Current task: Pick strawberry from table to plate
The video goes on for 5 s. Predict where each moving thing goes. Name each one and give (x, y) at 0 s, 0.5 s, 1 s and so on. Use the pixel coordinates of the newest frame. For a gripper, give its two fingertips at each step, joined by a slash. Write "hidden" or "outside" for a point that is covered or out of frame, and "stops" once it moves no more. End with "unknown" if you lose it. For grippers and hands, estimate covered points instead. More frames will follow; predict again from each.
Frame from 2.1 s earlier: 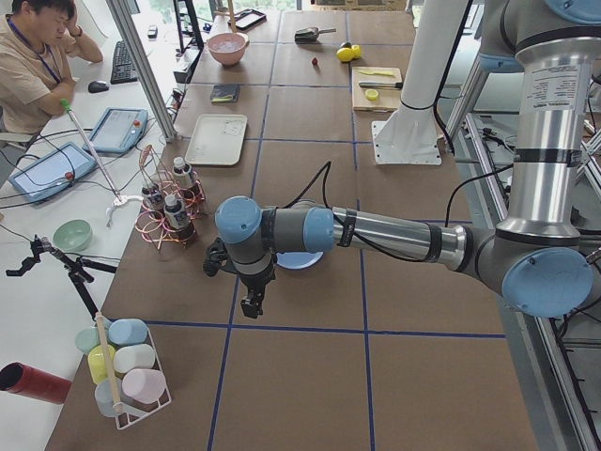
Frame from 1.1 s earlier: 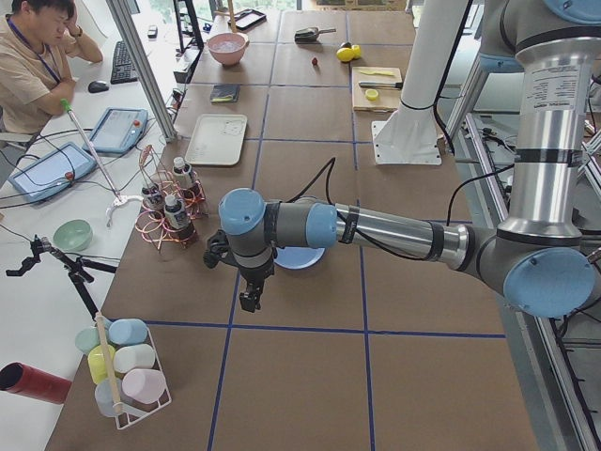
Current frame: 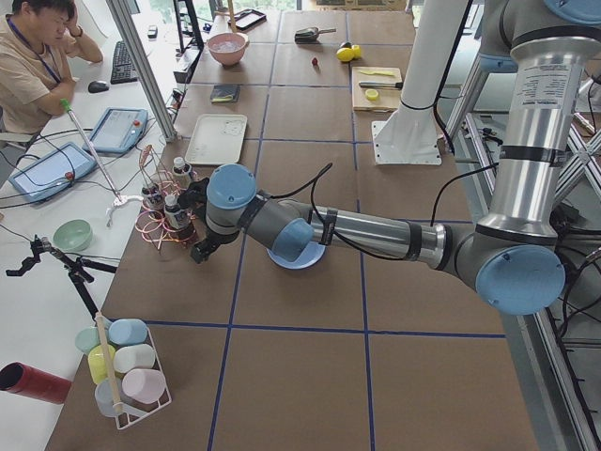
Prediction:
blue plate: (297, 249) (297, 245) (297, 241) (297, 238) (295, 242) (299, 228) (299, 206) (291, 169) (289, 144) (296, 141) (303, 138)
robot's left gripper: (208, 256)/(235, 234) (240, 277)/(261, 255) (268, 289)/(278, 270) (284, 278)/(290, 262) (290, 276)/(295, 262) (291, 268)/(292, 266) (285, 229)/(285, 228) (277, 175)/(277, 174) (299, 158)/(299, 157) (303, 156)/(303, 155) (303, 159)/(304, 149)

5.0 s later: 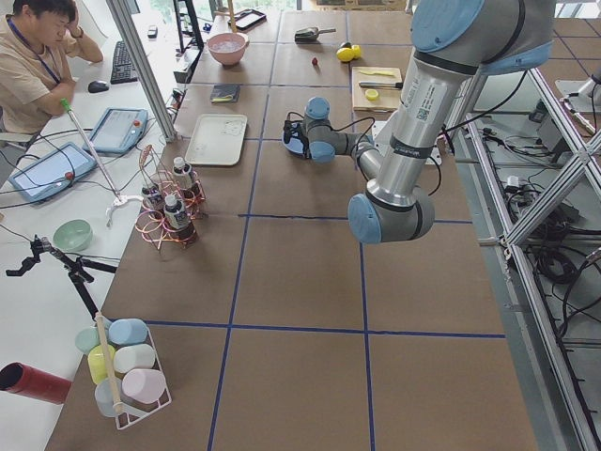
red strawberry: (315, 62) (315, 62) (315, 62) (315, 62) (315, 62) (315, 62) (315, 62) (315, 62) (315, 61) (311, 75) (306, 93)
robot's left gripper: (304, 159)/(304, 149) (282, 160)/(289, 142) (244, 186)/(254, 166) (225, 260)/(239, 235) (238, 306)/(251, 275) (239, 306)/(252, 275) (239, 305)/(252, 274) (238, 304)/(251, 273) (238, 303)/(251, 272) (238, 304)/(251, 273) (243, 309)/(255, 277)
robot's right gripper: (298, 2)/outside (296, 2)/outside (296, 10)/(291, 4) (299, 33)/(294, 28) (308, 55)/(304, 49) (314, 65)/(310, 57) (314, 68)/(310, 58) (314, 68)/(311, 62) (314, 68)/(313, 65) (307, 69)/(306, 67) (300, 91)/(299, 88)

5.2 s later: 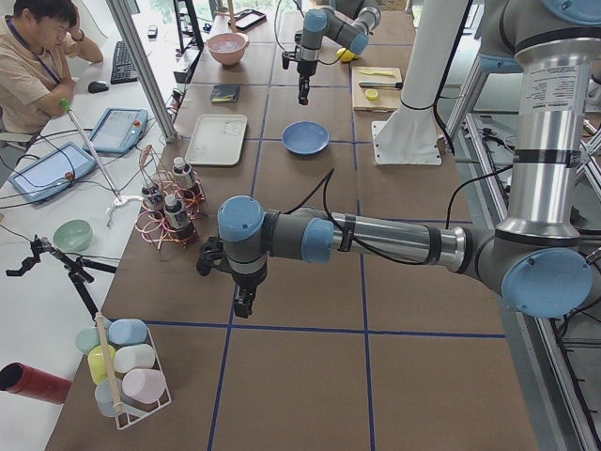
red strawberry: (303, 101) (304, 118) (304, 135) stops
robot's right gripper: (301, 105)/(300, 102) (302, 134)/(302, 130) (302, 146)/(302, 141) (302, 144)/(302, 140) (302, 143)/(302, 139) (301, 143)/(301, 138) (299, 130)/(299, 117) (277, 89)/(275, 77) (271, 36)/(266, 26) (294, 20)/(291, 10) (308, 22)/(306, 13)

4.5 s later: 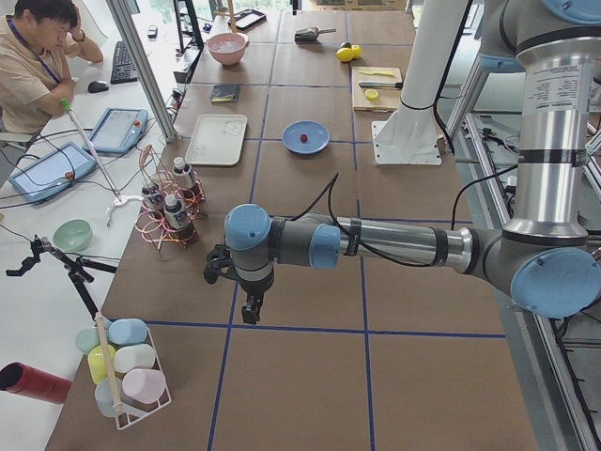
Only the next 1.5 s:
robot's right gripper: (296, 20)/(293, 11) (308, 22)/(306, 13) stops

